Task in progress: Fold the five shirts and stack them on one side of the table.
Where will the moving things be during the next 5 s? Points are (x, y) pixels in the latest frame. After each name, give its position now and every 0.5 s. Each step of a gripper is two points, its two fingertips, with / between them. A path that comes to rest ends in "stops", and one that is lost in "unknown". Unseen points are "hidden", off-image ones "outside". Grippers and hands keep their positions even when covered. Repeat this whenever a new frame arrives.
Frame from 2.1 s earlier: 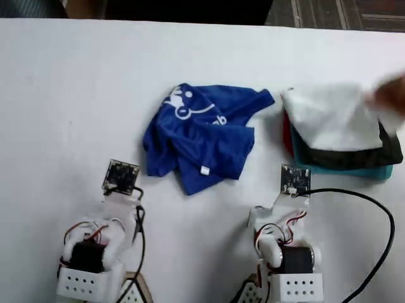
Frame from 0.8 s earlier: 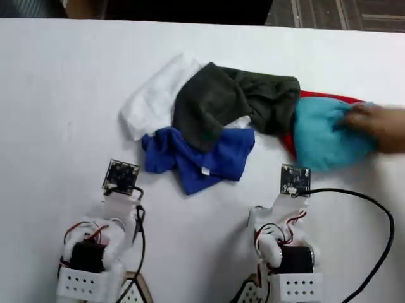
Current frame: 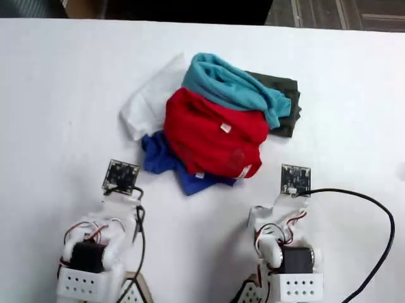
left gripper: (114, 211)/(121, 213) (114, 211)/(121, 213) (114, 211)/(121, 213) (114, 211)/(121, 213) (114, 211)/(121, 213) (114, 211)/(121, 213) (114, 211)/(121, 213) (111, 206)/(119, 208) (97, 182)/(105, 183) (84, 157)/(91, 158) (97, 137)/(132, 149)
right gripper: (261, 208)/(268, 208) (261, 208)/(268, 208) (261, 208)/(268, 208) (229, 223)/(236, 222) (197, 239)/(203, 235) (199, 230)/(206, 226) (237, 177)/(244, 176) (247, 166)/(256, 164) (249, 157)/(262, 152) (250, 148)/(269, 140) (241, 132)/(267, 123)

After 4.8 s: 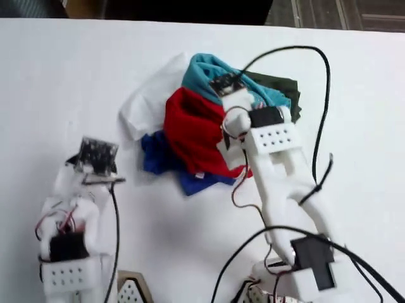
teal shirt: (233, 90) (233, 90) (233, 90) (227, 89) (225, 87) (228, 86) (233, 87) (230, 91) (187, 106) (120, 129) (53, 151)
red shirt: (215, 135) (215, 135) (217, 136) (138, 115) (30, 137) (23, 144) (30, 143) stops
left gripper: (76, 157)/(114, 165) (130, 109)/(158, 125) (175, 113)/(185, 119) (89, 94)/(96, 99) (16, 109)/(32, 112) (109, 103)/(133, 117) (187, 100)/(205, 113) (188, 100)/(196, 105) (174, 102)/(186, 110) (169, 110)/(191, 124) (163, 117)/(195, 137)
right gripper: (229, 138)/(254, 128) (259, 123)/(286, 117) (278, 125)/(301, 122) (282, 125)/(304, 123) (265, 123)/(283, 122) (263, 124)/(281, 122) (290, 131)/(306, 131) (308, 135)/(323, 136) (300, 134)/(316, 134) (288, 132)/(304, 131) (276, 130)/(293, 128)

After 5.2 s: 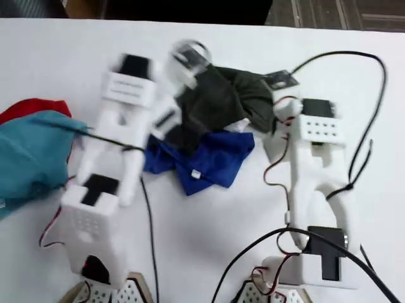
blue printed shirt: (200, 134) (194, 139) (129, 129) (50, 115) (35, 135) (33, 138) (36, 144) stops
white shirt: (176, 102) (178, 100) (163, 95) (143, 91) (139, 90) stops
dark olive shirt: (230, 105) (231, 104) (208, 107) (179, 111) (173, 112) (173, 112) (171, 110) (173, 110) (174, 111) stops
left gripper: (161, 120)/(197, 143) (163, 142)/(175, 150) (98, 128)/(102, 133) (16, 106)/(17, 109) outside outside (9, 88)/(57, 76) (59, 95)/(107, 95) (106, 110)/(150, 122) (147, 112)/(167, 125) (171, 102)/(180, 110)
right gripper: (271, 129)/(288, 126) (293, 136)/(309, 136) (286, 136)/(303, 134) (272, 133)/(290, 130) (233, 139)/(252, 131) (210, 145)/(227, 138) (212, 138)/(221, 134) (235, 122)/(243, 120) (260, 113)/(269, 111) (263, 113)/(275, 111) (260, 119)/(276, 116)

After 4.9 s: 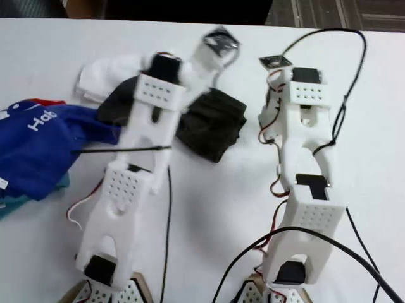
white shirt: (139, 90) (139, 90) (139, 90) (139, 90) (144, 91) (150, 94) (152, 96) (131, 103) (38, 101) (9, 147) (5, 157)
dark olive shirt: (177, 111) (177, 111) (175, 110) (175, 110) (196, 113) (267, 114) (291, 125) (292, 128) (293, 128) stops
left gripper: (181, 104)/(188, 110) (130, 92)/(147, 109) (73, 93)/(94, 96) (51, 93)/(73, 91) (53, 91)/(81, 89) (101, 99)/(131, 106) (154, 120)/(167, 128) (108, 103)/(116, 107) (3, 88)/(10, 90) outside outside
right gripper: (262, 119)/(277, 117) (254, 119)/(273, 115) (215, 123)/(232, 117) (207, 121)/(217, 117) (247, 113)/(254, 111) (318, 101)/(325, 102) (332, 103)/(347, 107) (332, 104)/(348, 109) (324, 104)/(342, 108) (304, 105)/(323, 107) (301, 107)/(320, 109)

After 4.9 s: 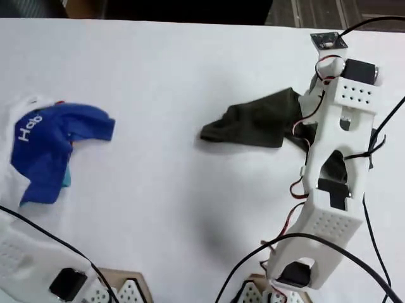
blue printed shirt: (39, 146) (39, 146) (39, 146) (15, 137) (7, 134) stops
dark olive shirt: (296, 129) (296, 129) (296, 129) (296, 129) (297, 130) (297, 131) (296, 132) (292, 134) (279, 126) (263, 118) (268, 133)
teal shirt: (23, 163) (23, 163) hidden (6, 173) stops
left gripper: outside (13, 85)/(63, 69) (71, 122)/(121, 126) (17, 145)/(58, 136) (20, 134)/(65, 124) (59, 118)/(107, 117) (108, 116)/(154, 130) (128, 125)/(171, 145) (117, 125)/(162, 143) (93, 127)/(140, 137) (76, 129)/(124, 133)
right gripper: (304, 105)/(323, 107) (290, 114)/(308, 116) (272, 125)/(290, 123) (236, 129)/(253, 123) (249, 122)/(261, 118) (274, 117)/(282, 116) (296, 118)/(306, 120) (308, 115)/(318, 118) (290, 90)/(298, 90) (259, 76)/(267, 74) (236, 112)/(246, 108)

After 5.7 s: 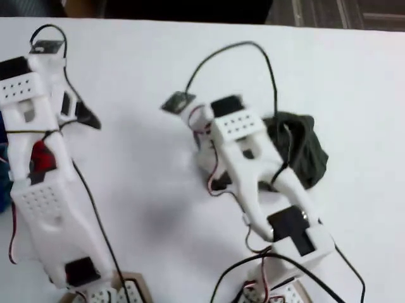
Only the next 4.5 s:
dark olive shirt: (275, 153) (273, 152) (245, 154) (205, 158) (203, 155) (206, 157) (202, 157) (195, 156) (189, 156) (193, 155)
left gripper: (52, 131)/(101, 128) (52, 131)/(101, 128) (52, 131)/(101, 128) (52, 131)/(101, 128) (60, 133)/(109, 133) (72, 136)/(121, 141) (70, 136)/(119, 140) (64, 134)/(113, 136) (78, 128)/(125, 133) (151, 110)/(190, 133)
right gripper: (204, 163)/(216, 157) (204, 139)/(212, 135) (179, 120)/(187, 115) (170, 102)/(178, 97) (215, 99)/(222, 96) (238, 114)/(248, 111) (219, 125)/(231, 121) (188, 117)/(198, 112) (188, 108)/(197, 105) (285, 98)/(301, 98)

